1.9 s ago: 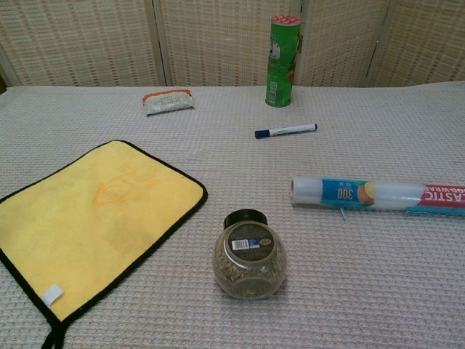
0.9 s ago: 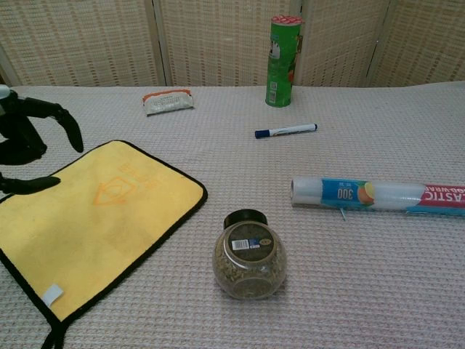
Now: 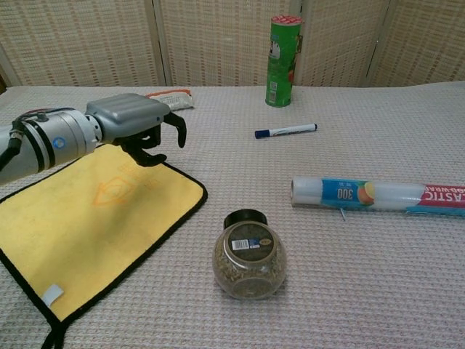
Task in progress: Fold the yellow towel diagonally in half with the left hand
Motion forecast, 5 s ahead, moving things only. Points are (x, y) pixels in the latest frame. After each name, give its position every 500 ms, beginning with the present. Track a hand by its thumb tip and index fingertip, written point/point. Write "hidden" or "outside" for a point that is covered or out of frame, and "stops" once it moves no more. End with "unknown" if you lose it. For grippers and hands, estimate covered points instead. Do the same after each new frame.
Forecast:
left robot hand: (166, 157)/(182, 147) (168, 161)/(179, 153) (161, 167)/(171, 162) (157, 169)/(164, 163) (158, 165)/(163, 160) (156, 166)/(160, 160) (154, 164)/(158, 159) (151, 163)/(155, 158) (143, 160)/(147, 154) (131, 156)/(134, 150) (95, 174)/(97, 167)

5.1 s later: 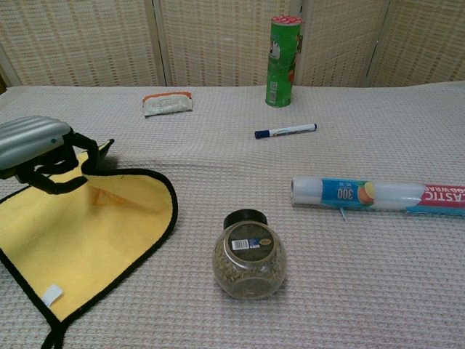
yellow towel with dark green back: (82, 228) (73, 236) (66, 241) (65, 241) (62, 242) stops
left robot hand: (86, 179)/(88, 171) (54, 195)/(57, 186) (32, 208)/(39, 196) (22, 214)/(28, 201) (15, 228)/(22, 214) (17, 237)/(25, 222) (11, 234)/(32, 216) (19, 212)/(45, 188) (66, 190)/(84, 177) (83, 184)/(99, 177) (76, 189)/(90, 183)

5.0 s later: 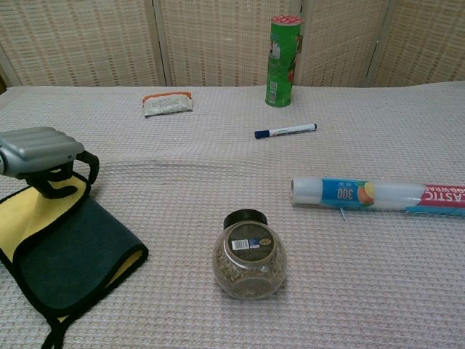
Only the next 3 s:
left robot hand: (76, 189)/(90, 183) (74, 187)/(78, 185) (56, 177)/(60, 174) (20, 178)/(26, 171) (0, 187)/(1, 178) outside (0, 173)/(8, 151)

